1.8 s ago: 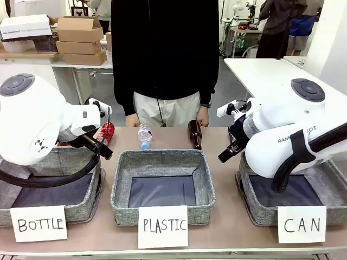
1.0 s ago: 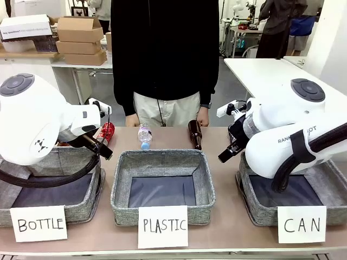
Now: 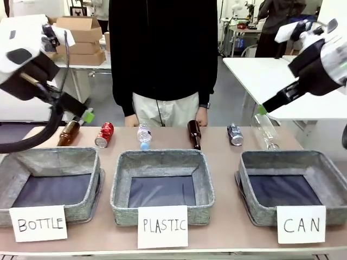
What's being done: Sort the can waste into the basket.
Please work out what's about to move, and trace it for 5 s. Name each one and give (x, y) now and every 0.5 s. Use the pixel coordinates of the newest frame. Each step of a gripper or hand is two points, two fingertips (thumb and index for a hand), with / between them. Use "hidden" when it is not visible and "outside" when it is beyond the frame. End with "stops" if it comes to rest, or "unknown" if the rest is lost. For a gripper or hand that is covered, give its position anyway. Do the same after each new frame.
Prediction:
small plastic water bottle with blue cap: (145, 136) (145, 136) (145, 136) (145, 136) (159, 31) (160, 3) (157, 71) (154, 156) (153, 190) stops
hand on the left: (138, 127)/(133, 132) (143, 129)/(136, 133) (148, 131)/(138, 134) (153, 133)/(140, 135) (166, 30)/(157, 33) (168, 4)/(161, 8) (165, 56)/(155, 65) (161, 121)/(148, 135) (150, 121)/(144, 130) (133, 124)/(129, 129) (131, 127)/(126, 132)
robot's left gripper: (89, 117)/(68, 106) (77, 101)/(64, 104) (8, 70)/(25, 99) (9, 64)/(28, 96) (6, 65)/(25, 97) stops
robot's right gripper: (283, 98)/(260, 110) (279, 111)/(263, 109) (319, 120)/(318, 91) (320, 120)/(320, 88) (322, 121)/(321, 90) (278, 107)/(262, 92) (277, 122)/(255, 115) (279, 124)/(257, 119) (256, 121)/(236, 125) (243, 132)/(224, 135) (244, 137)/(225, 139)

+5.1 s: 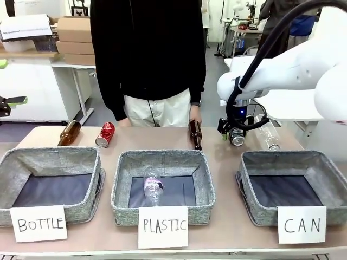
dark brown glass bottle: (195, 133) (195, 133) (181, 113) (164, 44) (159, 13) (144, 10) (74, 116) (60, 179) (61, 187) stops
silver and dark blue can: (235, 134) (235, 134) (235, 134) (244, 123) (278, 133) (301, 157) (278, 181) (287, 191) (292, 193) (294, 193) (297, 193)
hand on the left: (131, 127)/(126, 132) (136, 127)/(131, 131) (138, 126)/(134, 131) (141, 124)/(136, 128) (153, 57)/(153, 64) (150, 4)/(147, 12) (81, 118)/(61, 116) (67, 186)/(40, 185) (85, 176)/(63, 177) (106, 152)/(93, 154) (127, 127)/(122, 132)
hand on the right: (190, 123)/(195, 128) (186, 128)/(200, 133) (172, 112)/(187, 120) (163, 42)/(163, 55) (163, 11)/(160, 24) (173, 76)/(177, 86) (191, 119)/(196, 122) (194, 121)/(196, 124) (192, 121)/(195, 124) (191, 123)/(194, 126) (189, 125)/(194, 127)
robot's right gripper: (244, 137)/(225, 140) (236, 142)/(233, 142) (240, 141)/(230, 142) (242, 132)/(231, 132) (282, 131)/(273, 130) (308, 172)/(303, 173) (307, 168)/(300, 169) (301, 161)/(292, 162) (282, 135)/(288, 118) (281, 113)/(301, 88) (284, 116)/(302, 92)

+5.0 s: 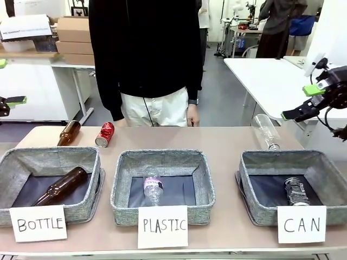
small plastic water bottle with blue cap: (153, 190) (153, 190) (153, 190) (153, 190) (153, 190) (153, 190) (153, 190) (149, 189) (142, 189) (139, 189) (139, 189)
red soda can: (105, 135) (105, 135) (105, 135) (105, 135) (105, 135) (105, 135) (105, 135) (106, 135) (106, 135) (105, 132) (81, 132)
large clear plastic bottle: (266, 133) (266, 133) (266, 133) (266, 133) (217, 93) (173, 33) (166, 57) (167, 117) (168, 166) (169, 186) (169, 186)
hand on the left: (127, 127)/(122, 132) (131, 127)/(126, 132) (134, 127)/(130, 131) (136, 126)/(132, 130) (138, 126)/(133, 130) (137, 126)/(133, 130) (136, 125)/(131, 130) (135, 125)/(131, 130) (135, 125)/(130, 129) (133, 126)/(129, 130) (131, 126)/(126, 131)
hand on the right: (189, 125)/(194, 127) (189, 125)/(193, 128) (197, 126)/(203, 128) (236, 128)/(258, 130) (215, 90)/(219, 95) (182, 28)/(170, 41) (180, 53)/(163, 66) (179, 101)/(172, 115) (176, 127)/(187, 146) (183, 128)/(193, 138) (189, 122)/(193, 125)
robot's left gripper: (6, 65)/(25, 97) (6, 65)/(25, 97) (64, 73)/(57, 90) (94, 96)/(76, 97) (95, 100)/(76, 101) (110, 112)/(90, 114) (113, 129)/(94, 131) (113, 137)/(99, 138) (110, 138)/(102, 138) (111, 137)/(102, 138) (95, 118)/(85, 119)

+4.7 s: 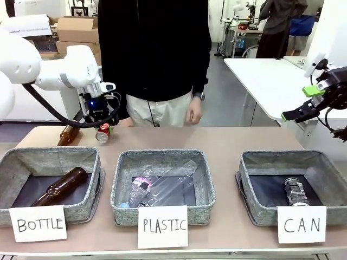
amber glass bottle: (69, 134) (69, 134) (69, 134) (69, 134) (69, 134) (82, 126) (147, 84) (158, 24) (157, 24) (156, 25) (155, 27)
red soda can: (105, 130) (65, 134) (41, 138) (72, 135) (162, 130) (254, 143) (269, 162) (275, 184) (275, 190) stops
silver and dark blue can: (297, 193) (297, 193) (297, 193) (297, 193) (297, 193) (297, 193) (297, 193) (297, 193) (313, 193) stops
hand on the left: (132, 126)/(127, 131) (130, 127)/(125, 131) (130, 127)/(125, 131) (134, 126)/(129, 130) (119, 128)/(108, 132) (90, 126)/(72, 128) (142, 82)/(150, 89) (156, 17)/(164, 29) (153, 17)/(162, 29) (152, 19)/(161, 31) (151, 21)/(159, 33)
hand on the right: (188, 121)/(192, 123) (189, 124)/(193, 126) (189, 125)/(193, 127) (191, 125)/(195, 128) (194, 125)/(198, 128) (194, 126)/(197, 128) outside outside outside outside outside
robot's left gripper: (110, 133)/(101, 134) (76, 117)/(66, 118) (47, 150)/(36, 149) (59, 147)/(49, 145) (174, 129)/(167, 122) (261, 155)/(257, 144) (271, 174)/(266, 162) (278, 170)/(271, 152) (274, 170)/(264, 147) (238, 159)/(227, 140) (123, 117)/(111, 112)
robot's right gripper: (284, 117)/(302, 92) (284, 117)/(302, 92) (284, 117)/(302, 92) (290, 115)/(309, 91) outside outside outside stops

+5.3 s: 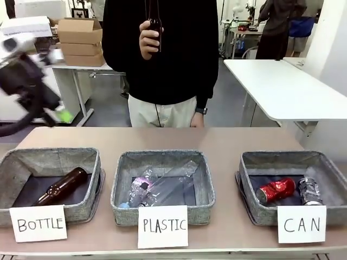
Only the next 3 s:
amber glass bottle: (154, 28) (145, 32) (86, 112) (45, 172) (39, 187) (38, 190) (38, 190)
hand on the left: (150, 23)/(158, 34) (139, 31)/(149, 43) (92, 109)/(80, 115) (80, 140)/(60, 144) (108, 110)/(99, 116) (124, 122)/(119, 127) (127, 127)/(123, 132)
hand on the right: (191, 127)/(196, 131) (191, 127)/(196, 131) (192, 126)/(196, 129) (191, 125)/(195, 129) (190, 126)/(194, 129) (185, 125)/(189, 128) (187, 125)/(190, 128)
robot's left gripper: (65, 119)/(54, 124) (35, 118)/(32, 130) (41, 118)/(35, 129) stops

